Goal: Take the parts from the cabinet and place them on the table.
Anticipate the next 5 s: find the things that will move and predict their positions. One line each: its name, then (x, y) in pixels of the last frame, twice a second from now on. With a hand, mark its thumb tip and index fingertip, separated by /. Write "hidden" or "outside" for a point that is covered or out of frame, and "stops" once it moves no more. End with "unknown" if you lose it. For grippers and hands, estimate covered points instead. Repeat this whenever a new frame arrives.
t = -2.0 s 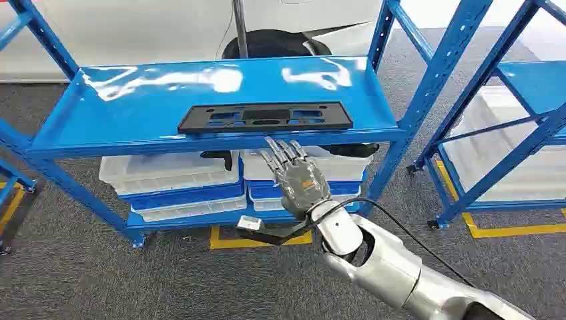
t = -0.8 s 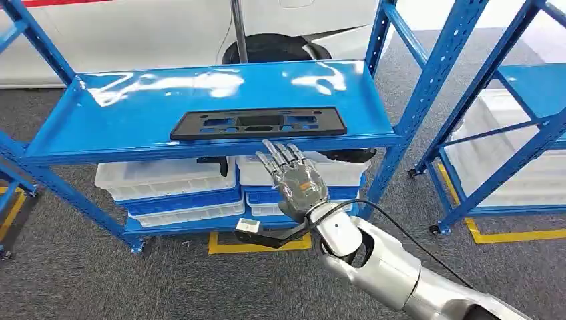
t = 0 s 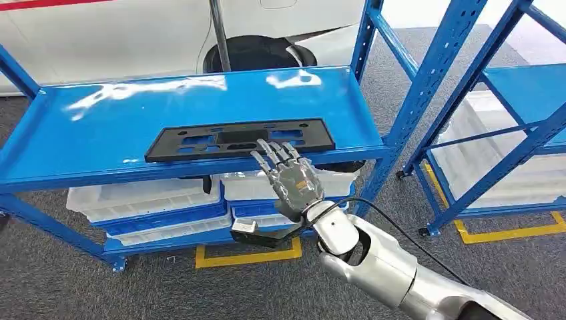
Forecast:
black license plate holder: (241, 140) (222, 151) (215, 162) (211, 171) (213, 178) (206, 188) (213, 197) (195, 210) (206, 216) (202, 216) (199, 217)
right robot hand: (270, 187)/(252, 153) (271, 193)/(254, 157) (269, 199)/(251, 163) (266, 206)/(245, 170) (261, 213)/(237, 177) (259, 219)/(233, 182) (256, 220)/(227, 184) (261, 225)/(233, 186) (262, 231)/(232, 194) stops

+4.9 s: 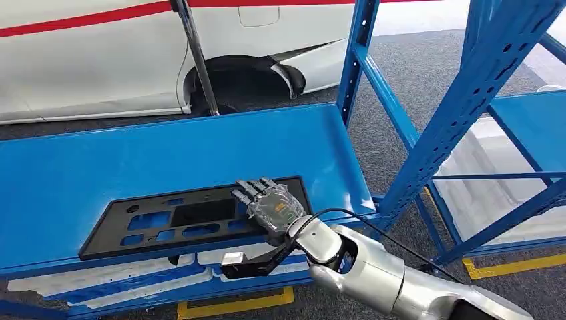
right robot hand: (263, 230)/(233, 192) (263, 230)/(233, 192) (269, 234)/(241, 192) (291, 250)/(274, 196) (298, 249)/(283, 195) (302, 245)/(288, 191) (307, 241)/(293, 188) (308, 236)/(296, 183) (302, 226)/(289, 175) (295, 223)/(277, 174) (289, 226)/(268, 178)

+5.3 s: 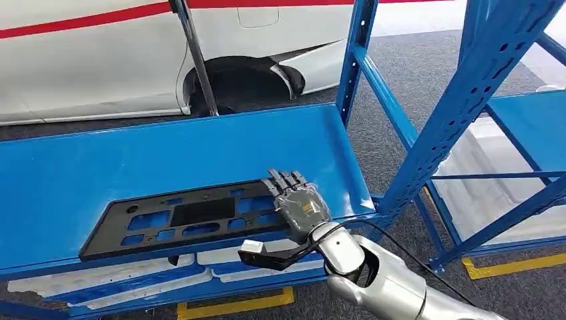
black license plate holder: (199, 217) (202, 219) (202, 219) (202, 219) (202, 219) (202, 219) (202, 219) (202, 219) (213, 217) (226, 216) (232, 214)
right robot hand: (286, 228)/(263, 180) (314, 243)/(299, 192) (323, 238)/(309, 187) (298, 223)/(275, 172) (292, 225)/(272, 178) (279, 234)/(256, 191) (265, 242)/(241, 204) (253, 243)/(231, 217) (258, 240)/(242, 225) (266, 239)/(255, 231) (272, 237)/(261, 229)

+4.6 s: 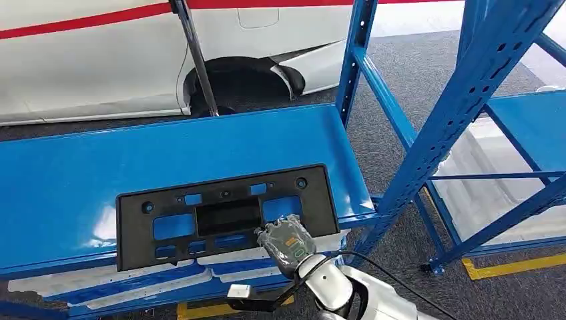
black license plate holder: (227, 217) (233, 213) (230, 200) (228, 187) (228, 172) (227, 168) (226, 167) (225, 168) (227, 166) (228, 162) (230, 158)
right robot hand: (268, 239)/(256, 232) (272, 236)/(262, 228) (269, 225)/(258, 217) (266, 215)/(254, 206) (265, 201)/(253, 192) (265, 196)/(253, 188) (264, 195)/(253, 187) (264, 195)/(252, 187) (266, 193)/(254, 185) (266, 190)/(255, 182) (268, 186)/(257, 178)

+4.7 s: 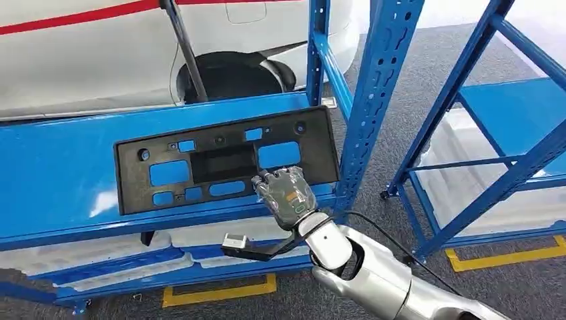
black license plate holder: (227, 161) (232, 155) (237, 150) (264, 151) (265, 155) (239, 156) (239, 158) (240, 157) (244, 155) (248, 157) (263, 158)
right robot hand: (265, 188)/(254, 180) (270, 185)/(259, 176) (275, 181)/(264, 172) (296, 182)/(286, 175) (301, 184)/(290, 177) (283, 183)/(272, 176) (280, 185)/(268, 178) (281, 184)/(269, 177) (283, 182)/(271, 175) (284, 183)/(273, 176) (294, 185)/(283, 179)

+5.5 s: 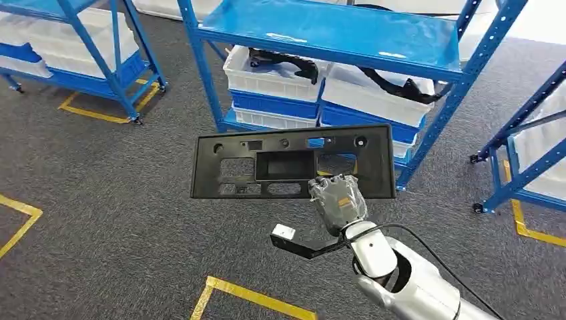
black license plate holder: (294, 164) (274, 160) (254, 156) (241, 157) (236, 158) (235, 159) (231, 165) (229, 166) (232, 168) (238, 168) (236, 170)
right robot hand: (321, 189)/(311, 183) (307, 186)/(296, 179) (293, 183)/(281, 176) (278, 181)/(267, 174) (272, 182)/(261, 175) (270, 182)/(258, 175) (267, 187)/(255, 179) (265, 187)/(252, 180) (265, 189)/(252, 182) stops
human hand on the left: outside outside outside outside (82, 103)/(77, 106) (138, 86)/(134, 89) (199, 76)/(195, 79) (248, 72)/(246, 72) (305, 80)/(308, 76) (348, 91)/(355, 88) (403, 110)/(410, 108)

